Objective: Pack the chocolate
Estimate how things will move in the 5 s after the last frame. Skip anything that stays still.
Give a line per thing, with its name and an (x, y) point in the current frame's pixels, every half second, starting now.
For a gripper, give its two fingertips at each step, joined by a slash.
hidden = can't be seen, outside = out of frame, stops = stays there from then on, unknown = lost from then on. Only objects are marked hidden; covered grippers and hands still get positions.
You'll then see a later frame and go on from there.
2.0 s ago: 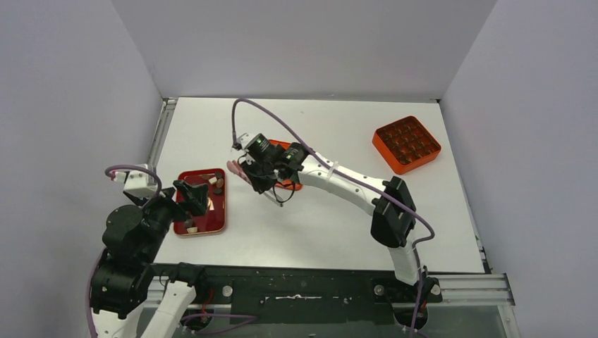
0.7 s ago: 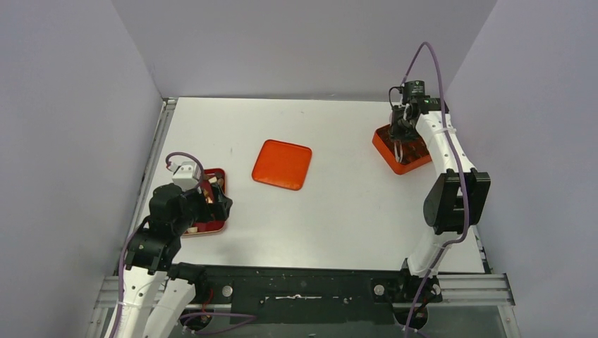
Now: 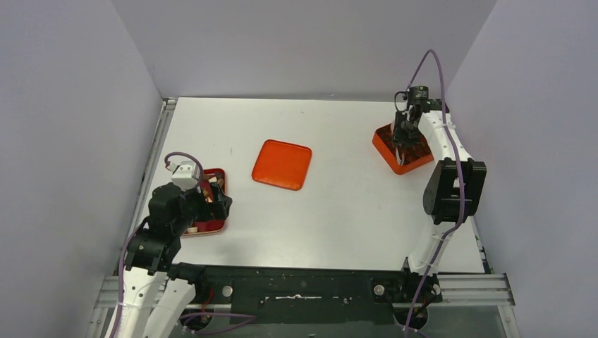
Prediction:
pink-tipped tongs: (397, 143) (386, 138) (375, 133) (320, 153) (264, 174) (241, 187) (218, 199) (215, 202) (216, 205) (218, 206) (237, 194)
robot's left gripper: (204, 197)/(231, 198) (204, 197)/(231, 198) (204, 197)/(231, 198) (180, 180)/(211, 180) (149, 182)/(184, 181) (137, 185)/(173, 182) (139, 185)/(175, 182) (144, 185)/(179, 182) (144, 186)/(179, 183) (143, 186)/(178, 184) (157, 192)/(187, 187)
robot's right gripper: (394, 146)/(399, 146) (393, 146)/(400, 147) (372, 137)/(379, 136) (319, 147)/(326, 145) (264, 180)/(270, 176) (221, 212)/(226, 206) (217, 207)/(223, 201) (216, 212)/(222, 206) (217, 214)/(223, 208) (219, 214)/(223, 210) (237, 209)/(240, 206)

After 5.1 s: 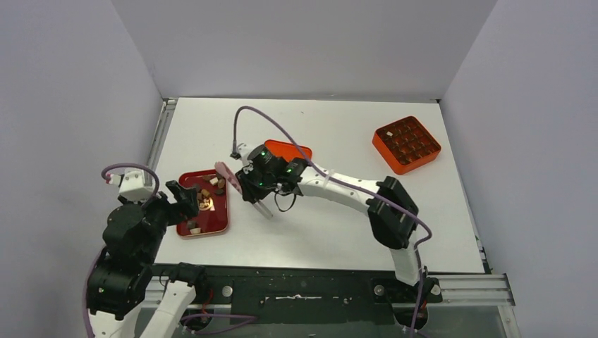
pink-tipped tongs: (244, 190) (261, 205) (272, 207) (279, 204) (275, 199) (259, 193) (235, 194) (222, 200) stops
robot's left gripper: (168, 193)/(194, 188) (212, 178)/(231, 170) (231, 191)/(243, 185) (238, 198)/(248, 193) (234, 187)/(247, 180) (220, 196)/(236, 188) (147, 186)/(175, 179) (141, 190)/(172, 183) (142, 190)/(173, 183) (143, 188)/(174, 182) (145, 186)/(177, 179)
robot's right gripper: (243, 200)/(247, 196) (262, 213)/(265, 208) (273, 213)/(277, 208) (281, 209)/(286, 203) (276, 205)/(281, 199) (265, 202)/(270, 196) (231, 197)/(236, 191) (221, 208)/(226, 202) (222, 208)/(226, 201) (224, 206)/(227, 202) (228, 209)/(231, 205)

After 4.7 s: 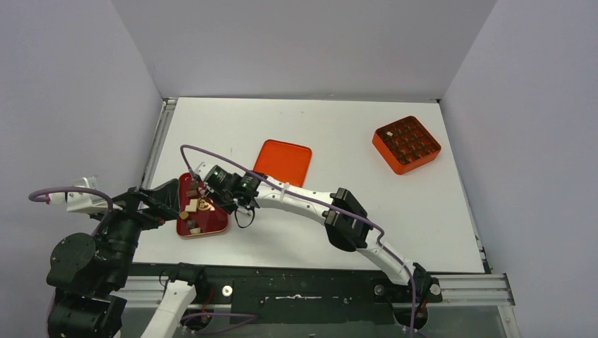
pink-tipped tongs: (220, 201) (228, 200) (263, 182) (333, 152) (392, 135) (413, 137) (402, 142) (377, 140) (347, 143) (289, 168) (257, 183)
robot's left gripper: (143, 186)/(175, 179) (149, 187)/(181, 179) (161, 186)/(192, 180) (207, 199)/(231, 192) (204, 202)/(228, 192) (205, 195)/(230, 187) (206, 192)/(232, 185) (194, 192)/(222, 185) (183, 203)/(212, 193) (194, 212)/(218, 201) (202, 197)/(221, 185)
robot's right gripper: (225, 207)/(228, 203) (231, 208)/(233, 204) (255, 192)/(258, 189) (343, 142)/(348, 140) (390, 132)/(395, 133) (404, 144)/(409, 146) (396, 149)/(401, 151) (394, 143)/(400, 145) (343, 148)/(349, 148) (278, 183)/(284, 179) (255, 191)/(260, 184)

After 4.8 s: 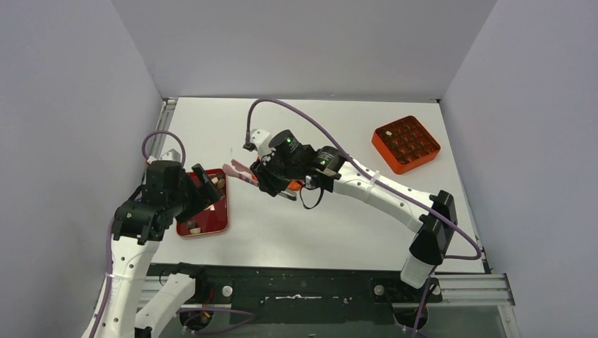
pink-tipped tongs: (260, 181) (253, 187) (245, 193) (232, 205) (220, 224) (217, 227) (217, 225) (218, 221) (222, 218) (229, 217) (244, 194)
white oval chocolate: (195, 231) (195, 231) (195, 231) hidden hidden hidden hidden hidden hidden (202, 222) (205, 210)
robot's left gripper: (201, 206)/(222, 194) (202, 196)/(221, 184) (180, 182)/(204, 167) (147, 174)/(176, 156) (145, 176)/(174, 158) (145, 177)/(174, 159) (143, 177)/(172, 160) (141, 176)/(171, 160) (140, 177)/(170, 160) (149, 188)/(179, 173) (174, 199)/(202, 186)
robot's right gripper: (261, 188)/(265, 182) (248, 192)/(251, 185) (248, 198)/(251, 192) (234, 210)/(238, 203) (221, 235)/(226, 228) (221, 236)/(225, 228) (220, 232)/(224, 225) (220, 223)/(224, 217) (221, 225)/(224, 221) (230, 221)/(233, 218) (260, 185)/(263, 182)

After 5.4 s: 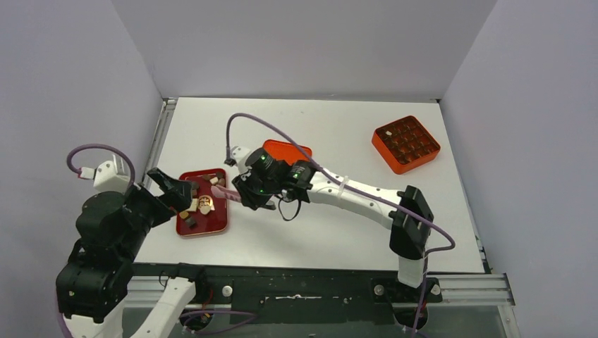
pink-tipped tongs: (243, 198) (229, 212) (225, 213) (226, 212) (244, 200) (307, 165) (377, 151) (400, 151) (406, 149) stops
robot's left gripper: (160, 196)/(189, 182) (149, 194)/(179, 180) (150, 195)/(179, 181) (150, 196)/(179, 182) (171, 205)/(199, 192) (207, 218)/(232, 209) (227, 212)/(252, 211) (222, 207)/(247, 207) (218, 205)/(244, 207) (214, 203)/(241, 205) (210, 204)/(237, 205)
robot's right gripper: (244, 203)/(248, 198) (230, 218)/(233, 212) (228, 220)/(232, 211) (227, 219)/(230, 214) (247, 206)/(250, 202) (303, 167)/(307, 164) (378, 154)/(383, 153) (401, 158)/(407, 159) (408, 159)/(415, 160) (407, 156)/(415, 157) (408, 151)/(416, 153)

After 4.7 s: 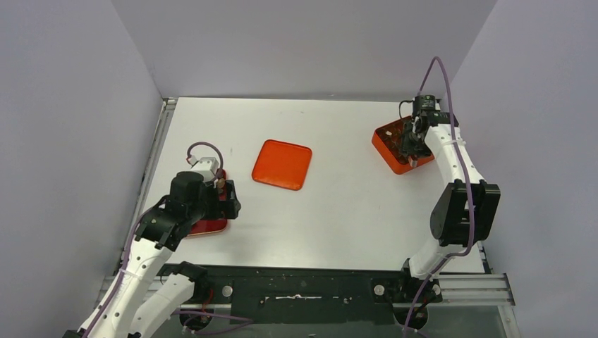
pink-tipped tongs: (411, 146) (407, 145) (335, 158) (277, 185) (245, 196) (231, 195) (229, 197) (227, 204) (228, 204) (227, 204) (229, 199)
robot's left gripper: (213, 203)/(239, 204) (206, 206)/(234, 205) (185, 195)/(214, 192) (163, 194)/(194, 187) (145, 196)/(176, 187) (137, 202)/(168, 191) (135, 204)/(167, 193) stops
robot's right gripper: (407, 155)/(415, 157) (403, 150)/(412, 151) (333, 162)/(341, 159) (275, 191)/(281, 186) (233, 199)/(238, 192) (233, 202)/(238, 195) (235, 204)/(239, 197) (231, 211)/(235, 205) (233, 211)/(236, 206) (230, 214)/(232, 209) (230, 206)/(232, 201)

